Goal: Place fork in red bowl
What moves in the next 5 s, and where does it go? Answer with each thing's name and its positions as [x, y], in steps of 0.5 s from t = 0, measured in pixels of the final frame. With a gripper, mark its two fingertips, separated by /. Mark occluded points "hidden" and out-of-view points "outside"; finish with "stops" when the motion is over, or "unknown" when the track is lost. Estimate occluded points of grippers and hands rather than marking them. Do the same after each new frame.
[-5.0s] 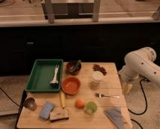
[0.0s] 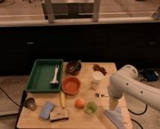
robot's right gripper: [112, 109]/[109, 89] [111, 109]/[109, 89] [110, 109]/[109, 89] [108, 108]/[108, 88] [108, 108]/[107, 89] [106, 107]/[104, 89] [107, 106]/[105, 89] [109, 106]/[106, 89] [109, 105]/[106, 90] [107, 101]/[106, 95] [107, 98]/[107, 97]

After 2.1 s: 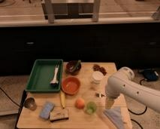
metal fork: [107, 96] [107, 96] [107, 96] [107, 96] [107, 96] [107, 96] [107, 97] [105, 96] [103, 94] [101, 92] [99, 91]
robot's right gripper: [107, 108]/[106, 89] [106, 107]/[104, 89] [108, 106]/[105, 89] [109, 106]/[106, 90] [108, 105]/[106, 91] [107, 100]/[106, 95] [107, 98]/[107, 97] [107, 98]/[107, 97] [108, 94]/[107, 93] [108, 92]/[108, 91] [105, 90]/[104, 88]

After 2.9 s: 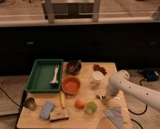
metal fork: [108, 98] [106, 96] [104, 94] [101, 93] [99, 91] [97, 89] [95, 88] [93, 86] [91, 85] [89, 83] [87, 81]
robot's right gripper: [107, 98]/[107, 97] [107, 98]/[107, 97] [107, 95]/[107, 94] [108, 92]/[108, 91] [105, 90]/[104, 88] [102, 88]/[102, 86] [100, 86]/[100, 84] [97, 85]/[97, 84] [92, 84]/[92, 83] [88, 83]/[88, 82] [85, 82]/[85, 81]

